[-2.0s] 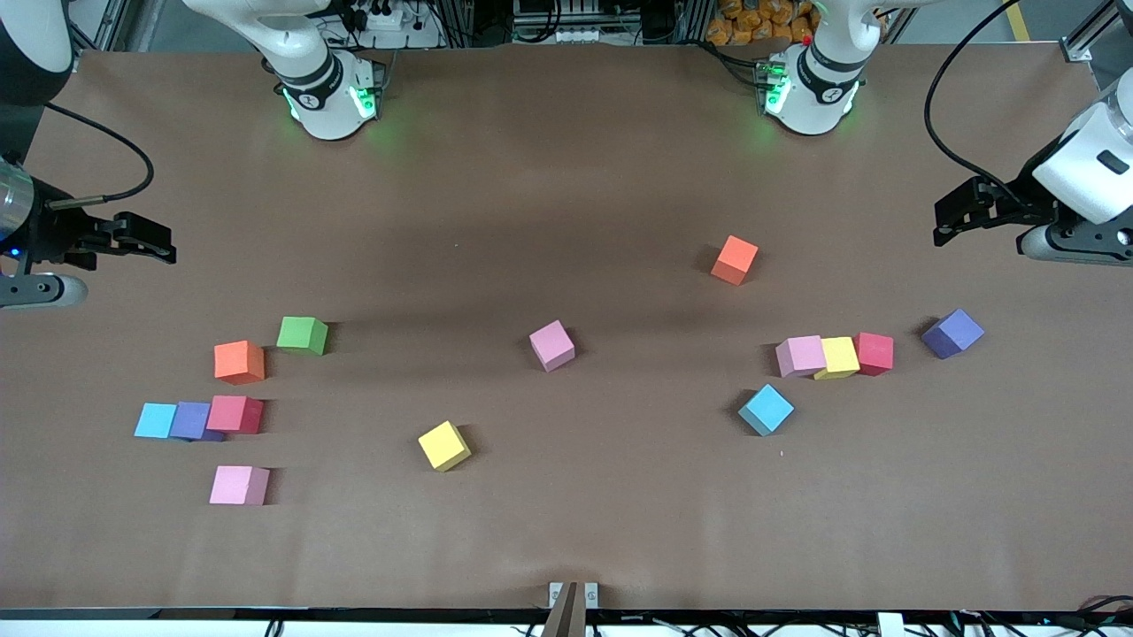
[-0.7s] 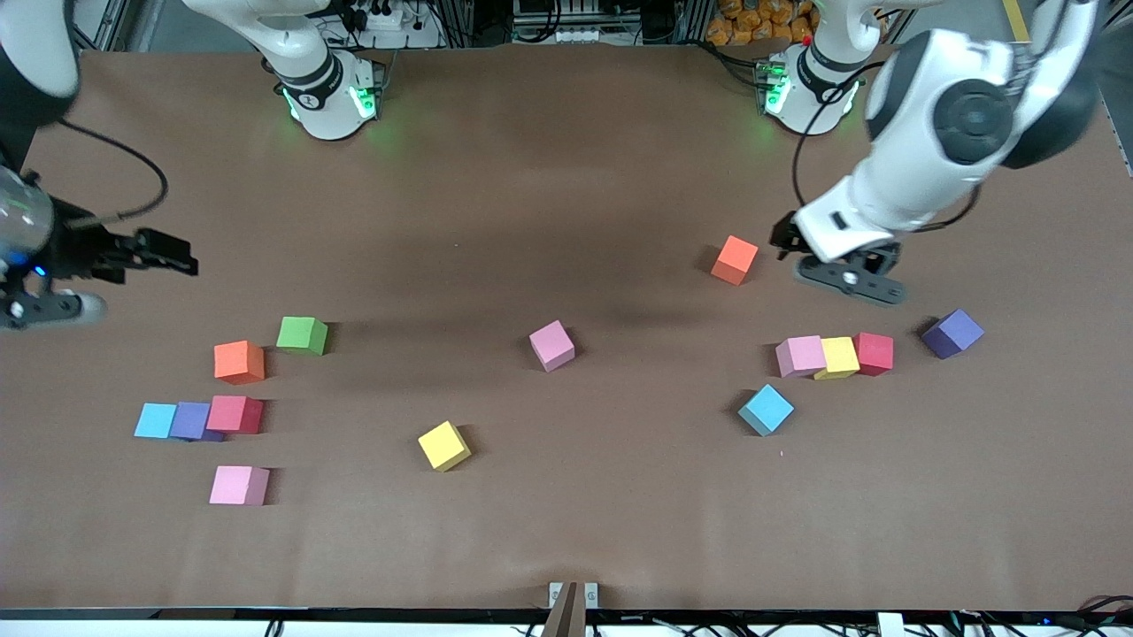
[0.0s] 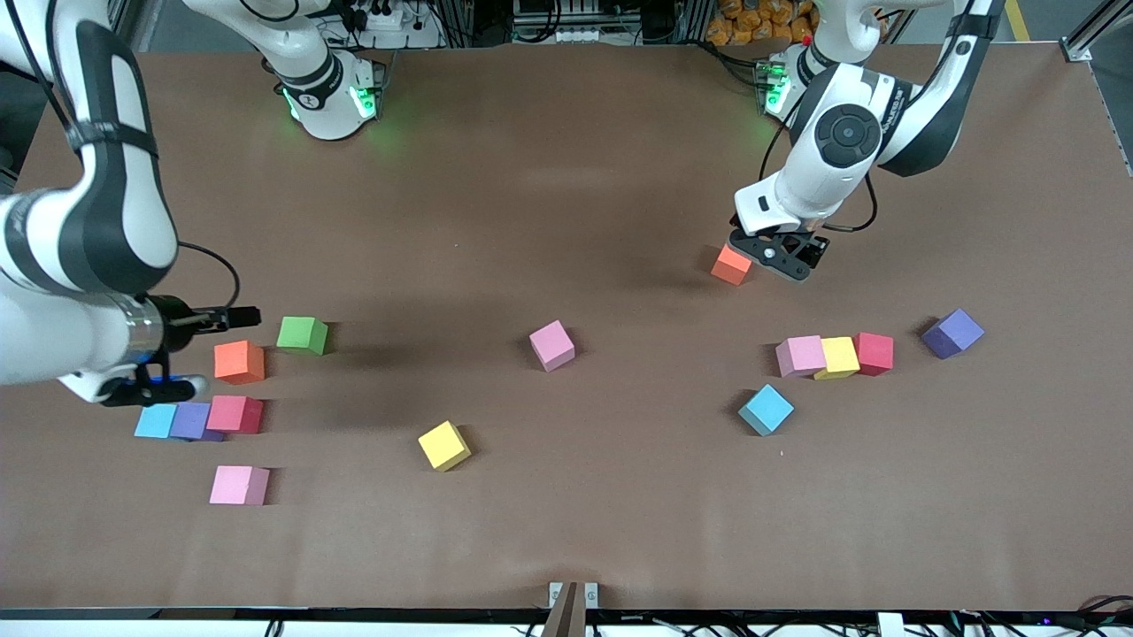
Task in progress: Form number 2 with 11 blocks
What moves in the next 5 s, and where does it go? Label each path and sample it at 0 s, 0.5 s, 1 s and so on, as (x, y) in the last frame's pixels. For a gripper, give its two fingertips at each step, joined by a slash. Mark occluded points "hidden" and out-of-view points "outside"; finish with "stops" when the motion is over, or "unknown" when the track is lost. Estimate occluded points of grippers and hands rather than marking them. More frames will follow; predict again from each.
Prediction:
orange block: (733, 264) (731, 264) (731, 264) (731, 264) (731, 264) (709, 253) (685, 242) (658, 227) (609, 189) (575, 162) hidden
green block: (303, 334) (303, 334) (303, 334) (303, 334) (303, 334) (309, 332) (315, 330) (326, 326) (370, 317) (413, 307) (417, 310)
robot's left gripper: (744, 239)/(789, 263) (733, 236)/(778, 254) (718, 241)/(763, 256) (715, 241)/(758, 257) (710, 246)/(752, 261) (716, 252)/(744, 265) (704, 250)/(729, 263) (647, 218)/(673, 224) (596, 179)/(622, 182) (559, 148)/(585, 150) (559, 154)/(585, 156)
robot's right gripper: (201, 321)/(256, 316) (236, 331)/(284, 328) (257, 337)/(303, 335) (269, 336)/(312, 333) (273, 330)/(315, 328) (278, 328)/(317, 327) (288, 328)/(313, 327) (309, 321)/(334, 317) (353, 310)/(377, 298) (395, 305)/(414, 285) (397, 309)/(416, 287)

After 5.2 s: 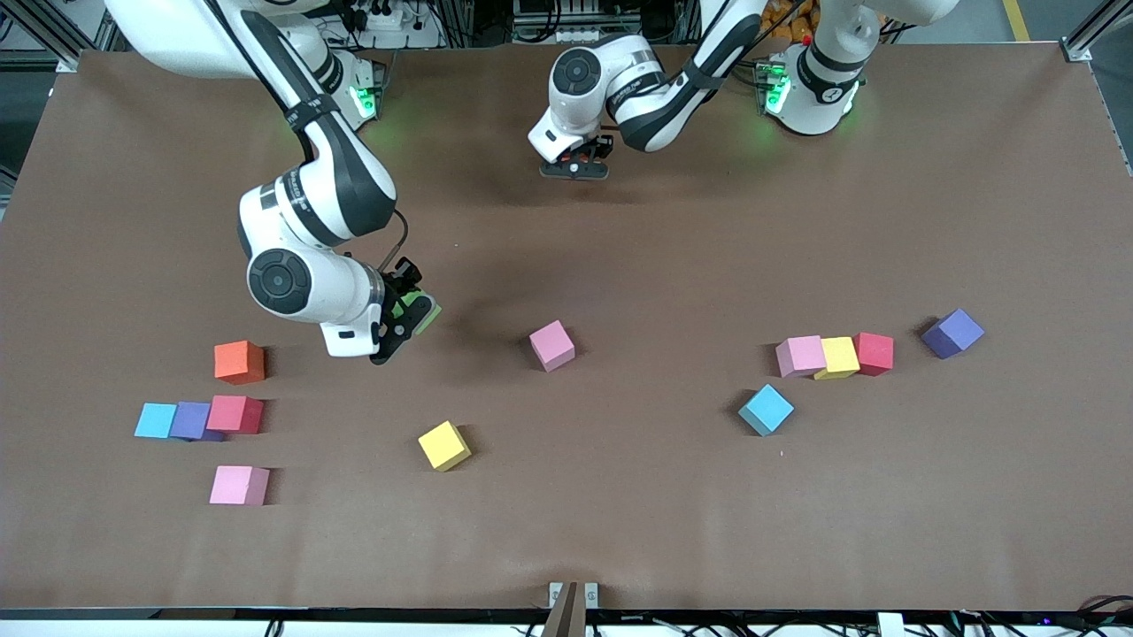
green block: (416, 311) (417, 312) (438, 299) (469, 276) hidden hidden hidden (540, 186) (543, 184) stops
robot's left gripper: (562, 156)/(587, 158) (564, 161)/(589, 162) (562, 162)/(593, 161) (568, 165)/(611, 161) (603, 201)/(651, 190) (702, 264)/(753, 253) (764, 299)/(815, 285) (784, 342)/(837, 334) (799, 366)/(854, 377) (777, 369)/(827, 391) (772, 369)/(822, 389)
robot's right gripper: (396, 310)/(414, 289) (397, 313)/(415, 291) (420, 306)/(437, 283) (446, 290)/(459, 266) (468, 259)/(478, 235) (499, 227)/(506, 203) (523, 190)/(527, 169) (531, 193)/(534, 172) (535, 188)/(537, 167) stops

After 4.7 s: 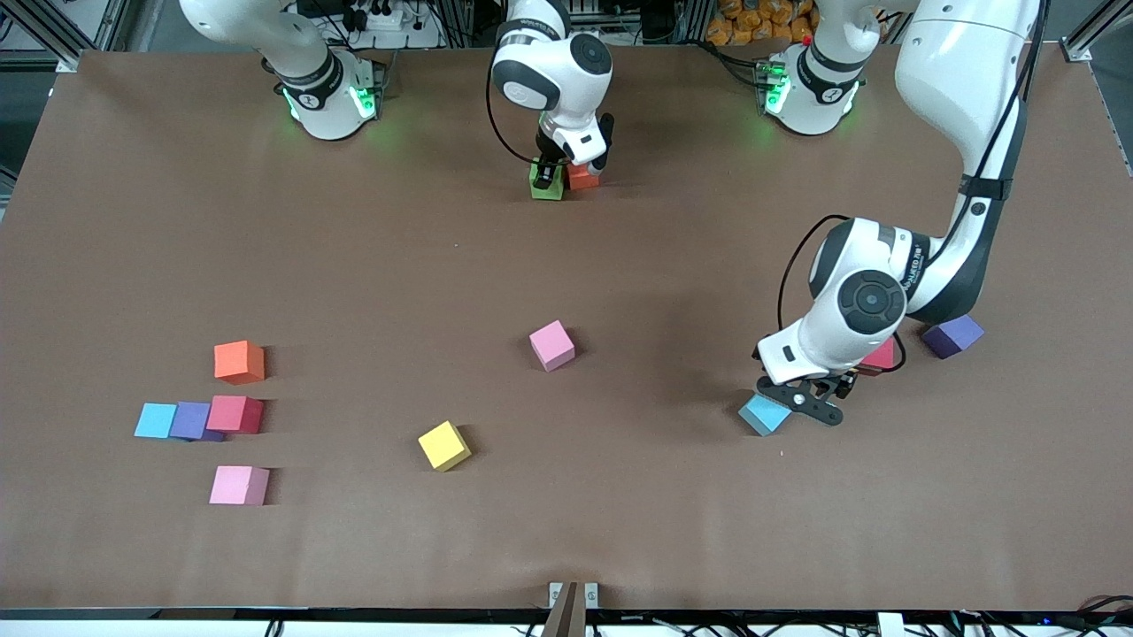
robot's left gripper: (768, 367)/(817, 390) (775, 370)/(825, 389) (773, 370)/(823, 387) (770, 370)/(820, 386) (773, 371)/(823, 386) (775, 373)/(824, 387) (748, 377)/(797, 394) (750, 380)/(799, 400) (751, 380)/(798, 405) (756, 384)/(802, 411) (750, 387)/(794, 416)
robot's right gripper: (538, 186)/(542, 166) (541, 183)/(545, 164) (541, 183)/(545, 164) (538, 186)/(548, 158) (539, 185)/(550, 152) (541, 185)/(552, 152) (543, 188)/(553, 154) (547, 190)/(557, 156) (551, 191)/(559, 156) (534, 212)/(542, 174) (486, 260)/(499, 218)

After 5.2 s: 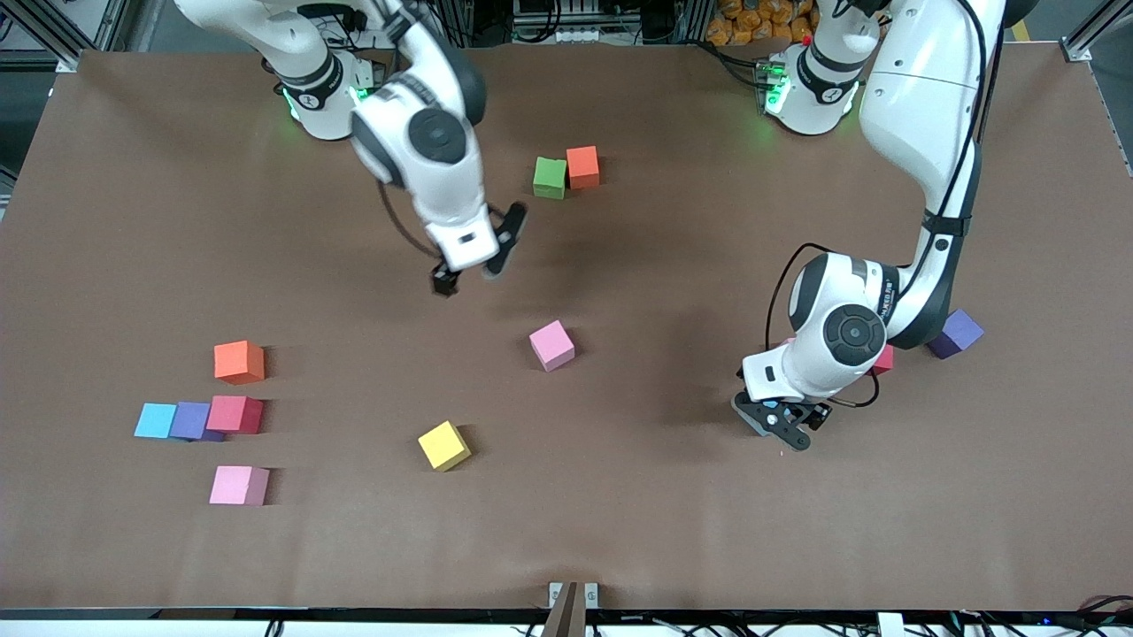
light blue block: (765, 409) (765, 409) (765, 409) (765, 409) (765, 409) (765, 410) (766, 412) (767, 415) (761, 396) (731, 355) (681, 296)
robot's left gripper: (749, 389)/(792, 418) (750, 392)/(792, 422) (747, 396)/(788, 427) (748, 397)/(789, 430) (749, 395)/(789, 427) (750, 395)/(791, 426) (754, 395)/(794, 425) (759, 404)/(784, 421) (753, 388)/(781, 402) (724, 343)/(752, 358) (659, 278)/(683, 293)
robot's right gripper: (452, 289)/(471, 246) (383, 349)/(418, 307) (373, 408)/(414, 371) (383, 433)/(427, 401) (402, 447)/(445, 415) (413, 449)/(458, 419) (419, 462)/(462, 432) (415, 470)/(458, 440) (420, 468)/(461, 443) (430, 466)/(457, 450) (430, 466)/(455, 451)

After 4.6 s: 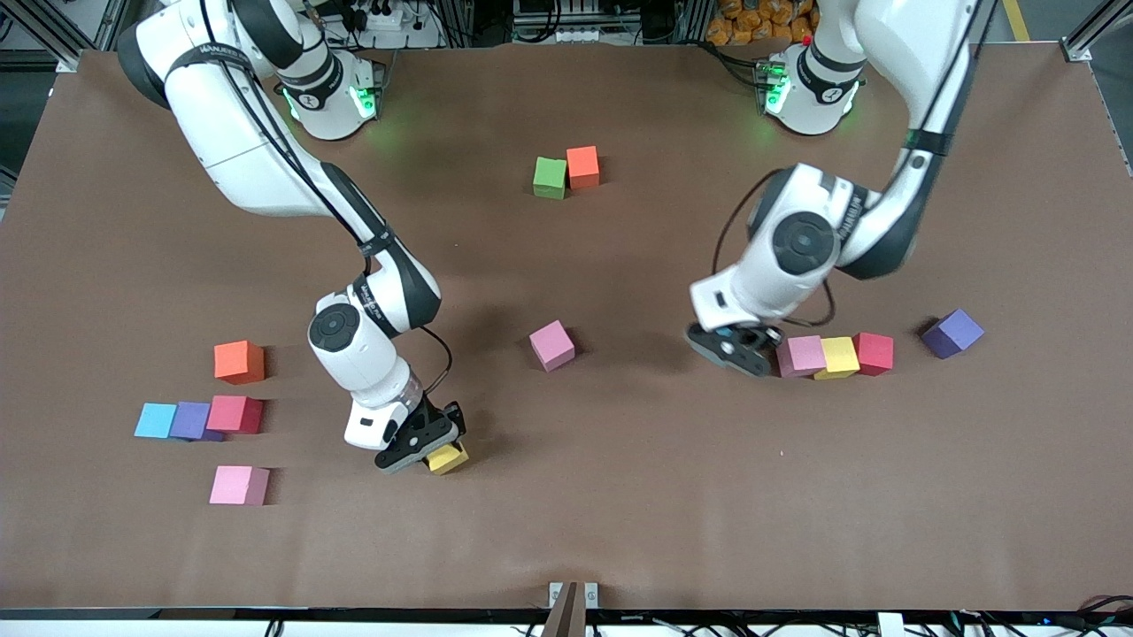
light blue block: (719, 341) (665, 277) (635, 236) (626, 216) (624, 203) (626, 195) (626, 187) (624, 181) (622, 178) stops
yellow block: (443, 449) (441, 449) (433, 441) (418, 425) (409, 395) (405, 368) (408, 351) (415, 341) (425, 336) stops
robot's left gripper: (706, 325)/(733, 339) (644, 260)/(666, 275) (625, 211)/(643, 228) (621, 201)/(636, 218) (616, 182)/(628, 201) (623, 180)/(634, 199) (622, 172)/(632, 190) (620, 165)/(628, 184) (619, 163)/(626, 181) stops
robot's right gripper: (430, 466)/(456, 451) (429, 465)/(455, 451) (425, 462)/(451, 448) (405, 450)/(431, 437) (391, 412)/(419, 401) (390, 384)/(418, 372) (387, 366)/(415, 354) (395, 356)/(424, 347) (408, 348)/(437, 341) stops

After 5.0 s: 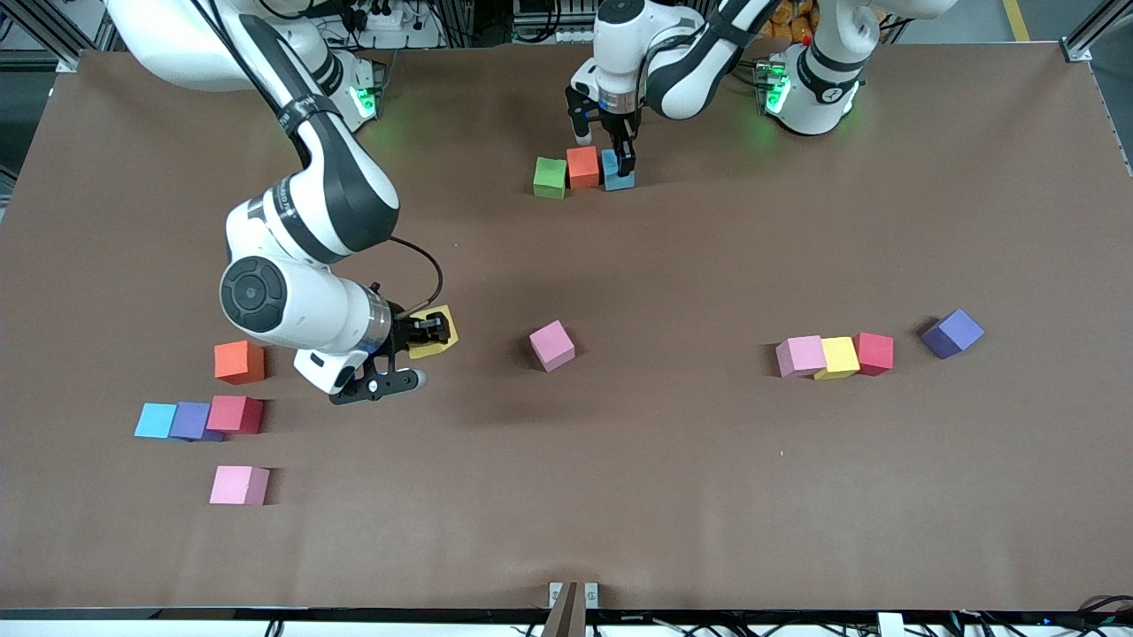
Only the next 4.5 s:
yellow block: (432, 333) (431, 333) (428, 333) (427, 333) (427, 333) (427, 333) (446, 328) (470, 320) (496, 309) (531, 283)
robot's left gripper: (617, 155)/(622, 173) (612, 153)/(617, 172) (612, 153)/(616, 172) (607, 158)/(611, 176) (608, 163)/(612, 182) (606, 163)/(610, 182) (605, 161)/(611, 183) (603, 153)/(611, 186) (603, 154)/(613, 186) (608, 173)/(633, 202)
robot's right gripper: (415, 345)/(444, 338) (413, 344)/(442, 338) (410, 345)/(439, 339) (409, 345)/(438, 339) (410, 345)/(438, 339) (410, 345)/(439, 338) (426, 341)/(456, 336) (453, 330)/(482, 328) (480, 318)/(508, 317) (518, 289)/(546, 288)

